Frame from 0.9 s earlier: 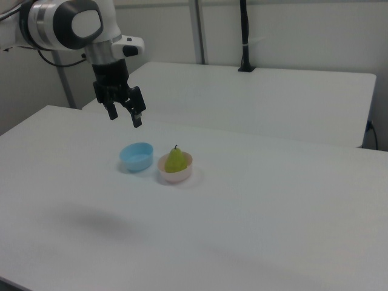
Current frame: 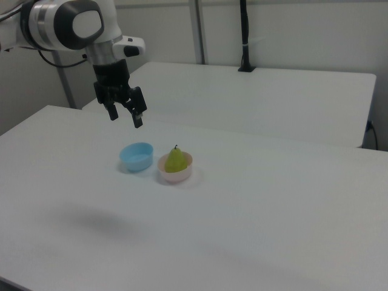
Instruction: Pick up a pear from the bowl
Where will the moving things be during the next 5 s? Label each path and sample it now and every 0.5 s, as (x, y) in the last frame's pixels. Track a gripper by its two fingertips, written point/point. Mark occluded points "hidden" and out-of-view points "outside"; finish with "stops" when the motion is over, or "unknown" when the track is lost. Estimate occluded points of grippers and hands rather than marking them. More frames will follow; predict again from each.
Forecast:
green pear: (176, 162) (176, 162) (176, 162) (176, 162) (175, 162) (175, 162) (175, 160) (175, 153) (175, 142) (180, 131) (199, 145)
gripper: (139, 126)/(117, 119) (153, 122)/(129, 117) (174, 130)/(149, 126) (186, 145)/(162, 142) (188, 156)/(165, 153) (184, 161)/(163, 159) (184, 165)/(168, 164) (185, 163)/(169, 161) (181, 143)/(165, 142) (191, 132)/(174, 130) (221, 142)/(203, 140)

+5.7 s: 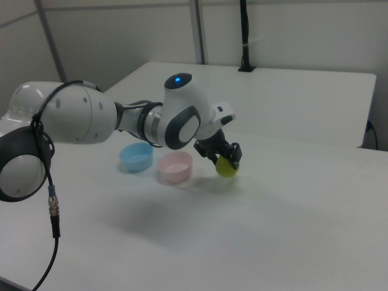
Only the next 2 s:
green pear: (227, 164) (230, 171) stops
gripper: (236, 166)/(219, 164) (239, 173)/(221, 171) (243, 158)/(218, 156) (205, 133)/(181, 130) (159, 124)/(133, 122)

